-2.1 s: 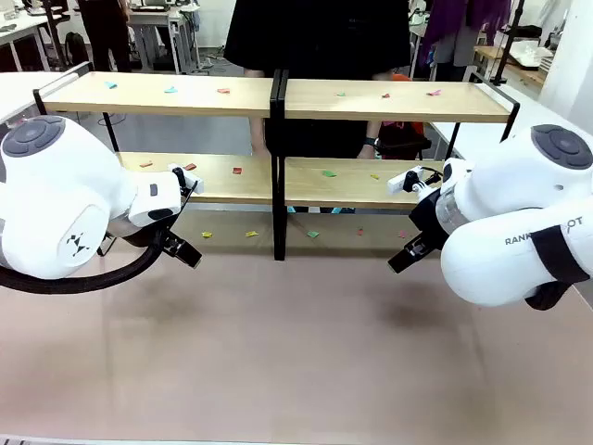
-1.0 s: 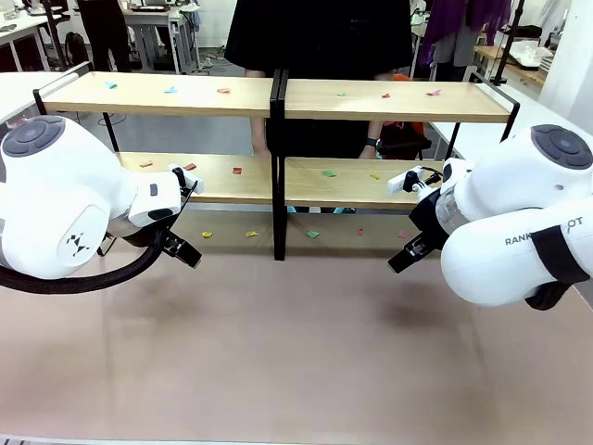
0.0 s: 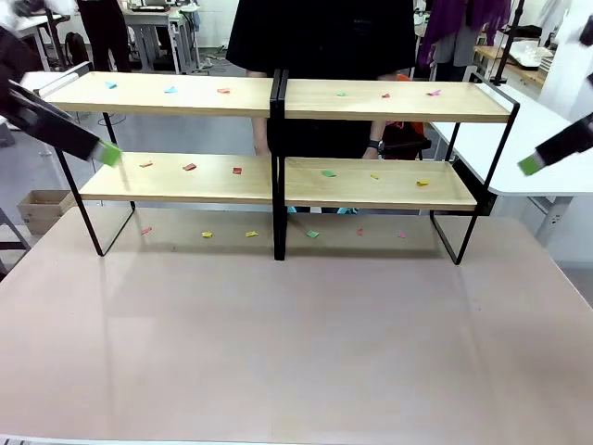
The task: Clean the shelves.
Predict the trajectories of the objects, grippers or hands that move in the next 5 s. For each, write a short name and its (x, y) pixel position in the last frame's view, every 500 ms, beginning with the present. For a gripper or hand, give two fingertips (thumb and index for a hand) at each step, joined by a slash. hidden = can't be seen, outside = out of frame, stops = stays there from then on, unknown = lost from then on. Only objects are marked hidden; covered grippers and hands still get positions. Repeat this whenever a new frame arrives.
turquoise microfiber duster: (346, 198) hidden hidden hidden (348, 22) (362, 6) (385, 6) (397, 28) (394, 34) (393, 26) (393, 21)
hand on the right: (356, 181)/(362, 193) (357, 173)/(363, 185) (358, 164)/(363, 178) (354, 123)/(356, 137) (343, 30)/(336, 44) (360, 0)/(349, 4) (377, 8)/(364, 12) (401, 37)/(364, 36) (408, 44)/(359, 39) (407, 38)/(359, 30) (406, 34)/(359, 24)
robot's left gripper: (111, 155)/(72, 125) (80, 69)/(34, 38) (69, 50)/(21, 18) (59, 29)/outside (44, 4)/outside (53, 24)/outside (58, 49)/(8, 14) (58, 45)/(8, 11) (60, 46)/(10, 12) (62, 48)/(13, 14) (71, 56)/(23, 23)
robot's right gripper: (565, 148)/(522, 165) (547, 96)/(503, 113) (543, 78)/(498, 91) (543, 88)/(499, 91) (541, 88)/(496, 92) (542, 90)/(497, 94) (540, 96)/(495, 100) (540, 108)/(496, 113) (549, 106)/(506, 111) (564, 123)/(522, 130) outside/(557, 123)

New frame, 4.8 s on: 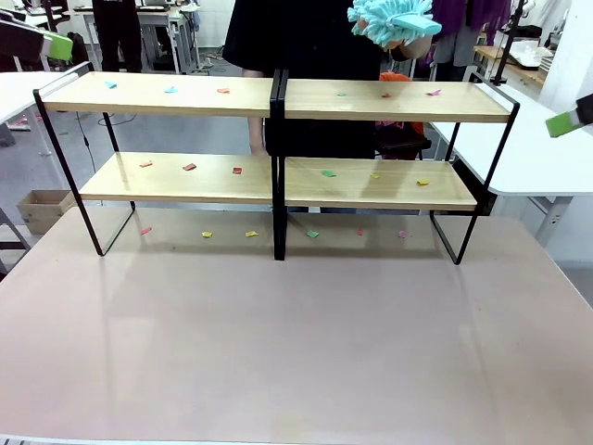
robot's left gripper: (66, 52)/(17, 18) (77, 60)/(30, 28) (79, 63)/(33, 32) stops
robot's right gripper: (590, 122)/(547, 128) outside/(567, 110) outside/(580, 99) outside/(580, 99) outside/(580, 99) outside/(580, 99) outside/(580, 99) (539, 8)/outside (500, 27)/outside (431, 51)/outside (416, 44)/outside

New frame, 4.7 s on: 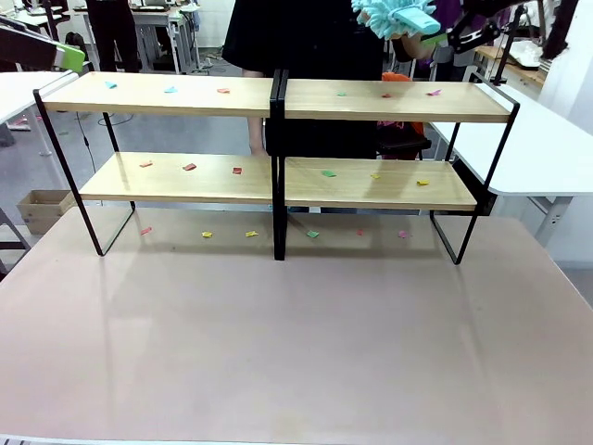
turquoise microfiber duster: (396, 11) (397, 11) (399, 11) (400, 11) (404, 9) (408, 6) (412, 4) (528, 2) (570, 115) stops
turquoise microfiber duster: hidden hidden hidden hidden hidden hidden (289, 197) (288, 197) (263, 197) (276, 182) (289, 167)
hand on the left: (269, 172)/(261, 181) (269, 172)/(262, 181) (269, 172)/(262, 181) (270, 172)/(262, 181) (272, 172)/(265, 181) (275, 173)/(267, 182) (277, 173)/(270, 183) (277, 176)/(270, 186) (259, 192)/(253, 206) (269, 176)/(263, 189) (279, 160)/(272, 172)
hand on the right: (404, 27)/(361, 17) (405, 27)/(363, 16) (406, 27)/(364, 16) (408, 27)/(365, 16) (409, 33)/(362, 33) (410, 39)/(360, 51) (410, 45)/(357, 69) (376, 178)/(382, 190) (368, 193)/(372, 210) (337, 168)/(342, 187) (306, 143)/(312, 164)
robot's right gripper: (419, 43)/outside (418, 45)/outside (418, 44)/outside (408, 31)/(404, 2) (405, 20)/(404, 17) (404, 25)/(402, 17) (422, 16)/(421, 7) outside outside outside outside

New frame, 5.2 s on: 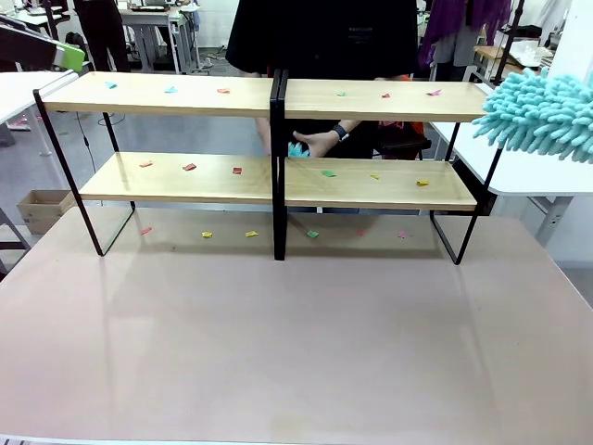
turquoise microfiber duster: (569, 118) (566, 113) (524, 19) (426, 11) (406, 14) (444, 22) (481, 31) (519, 39) (519, 39) (500, 22) (475, 19)
turquoise microfiber duster: (294, 161) (302, 140) (296, 139) (296, 39) (306, 43) (357, 52) (408, 61) (459, 70) (440, 44) (368, 52) (405, 61)
light green paper scrap: (341, 94) (341, 94) (341, 94) (341, 94) (341, 94) hidden hidden hidden (451, 170) stops
red paper scrap: (385, 95) (385, 95) (385, 95) (385, 95) (385, 95) hidden hidden hidden hidden (485, 95) hidden
pink paper scrap: (434, 93) (434, 93) (434, 93) (434, 93) (434, 93) hidden hidden hidden (446, 225) stops
hand on the left: (283, 154)/(276, 165) (273, 112)/(267, 121) (281, 99)/(275, 108) (271, 20)/(264, 35) (295, 22)/(286, 40) (335, 28)/(328, 44) (376, 33)/(370, 47) (417, 39)/(412, 51) (390, 25)/(384, 40) (340, 44)/(337, 60) (366, 46)/(361, 60)
hand on the right: (294, 133)/(300, 155) (298, 133)/(300, 147) (285, 128)/(284, 142) (352, 177)/(358, 189) (350, 177)/(356, 189) (357, 175)/(362, 187) (363, 173)/(368, 185) (370, 171)/(373, 183) (370, 172)/(373, 184) (364, 173)/(368, 185) (361, 172)/(365, 184)
robot's right gripper: outside outside outside (518, 18)/(511, 12) (449, 31)/(440, 27) outside outside outside outside outside outside

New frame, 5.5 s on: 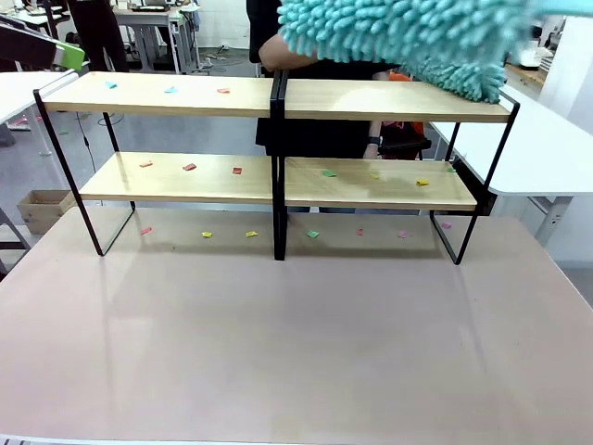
turquoise microfiber duster: (449, 16) (434, 17) (409, 20) (348, 26) (290, 37) (255, 52) (218, 63) (186, 69) (160, 74) (154, 79) (168, 82)
turquoise microfiber duster: (443, 70) (345, 138) (264, 192) (252, 191) (243, 190) (248, 193) (265, 192) (278, 182) (290, 174) (297, 182) (313, 201)
blue paper scrap: (110, 84) (110, 84) (110, 84) (110, 84) (110, 84) (110, 84) (110, 84) (110, 84) (110, 84) hidden (67, 243)
hand on the left: (391, 47)/(385, 60) (319, 119)/(313, 131) (260, 178)/(254, 189) (249, 188)/(243, 200) (242, 196)/(236, 209) (244, 185)/(238, 197) (262, 171)/(256, 183) (271, 148)/(264, 159) (286, 131)/(278, 141) (303, 138)/(294, 146) (321, 155)/(312, 163)
hand on the right: (359, 172)/(362, 184) (353, 174)/(358, 186) (349, 177)/(354, 190) (349, 187)/(355, 202) (348, 196)/(356, 211) (343, 184)/(349, 198) (337, 171)/(341, 184) (343, 172)/(348, 185) (349, 173)/(355, 185) (355, 172)/(360, 184) (358, 169)/(363, 182)
robot's right gripper: outside (578, 7)/outside (575, 4)/outside (347, 37)/(338, 34) (323, 49)/(314, 48) (279, 67)/(270, 66) (239, 80)/(230, 79) (208, 95)/(199, 95) (192, 97)/(184, 97) (195, 95)/(188, 95) (259, 98)/(256, 98)

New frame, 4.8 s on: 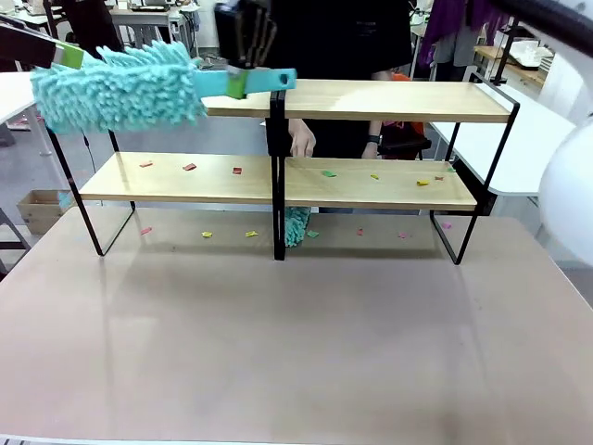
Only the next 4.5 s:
turquoise microfiber duster: (158, 87) (183, 73) (221, 40) hidden (473, 6) (492, 40) (523, 99) (542, 133) stops
turquoise microfiber duster: (296, 200) (338, 202) (396, 202) (420, 194) (402, 186) (354, 186) (300, 191) (264, 194) (255, 190) (256, 191)
blue paper scrap: (63, 199) (72, 310) stops
green paper scrap: (312, 234) hidden hidden hidden (446, 227) stops
red paper scrap: (359, 232) (359, 232) hidden hidden (452, 225) stops
pink paper scrap: (401, 235) (401, 235) hidden hidden (445, 230) stops
hand on the left: (310, 155)/(300, 162) (337, 155)/(329, 163) (378, 155)/(371, 164) (389, 152)/(385, 161) (376, 145)/(372, 156) (338, 151)/(333, 162) (293, 167)/(287, 177) (261, 180)/(253, 191) (255, 192)/(248, 203) (255, 188)/(248, 199)
hand on the right: (357, 171)/(362, 183) (359, 168)/(365, 180) (361, 165)/(367, 177) (363, 165)/(369, 177) (366, 167)/(371, 179) (363, 171)/(368, 183) (356, 175)/(362, 187) (353, 182)/(358, 195) (355, 192)/(361, 207) (355, 190)/(361, 204)
robot's right gripper: (233, 98)/(229, 98) (279, 87)/(276, 85) (304, 59)/(301, 57) outside outside outside outside outside stops

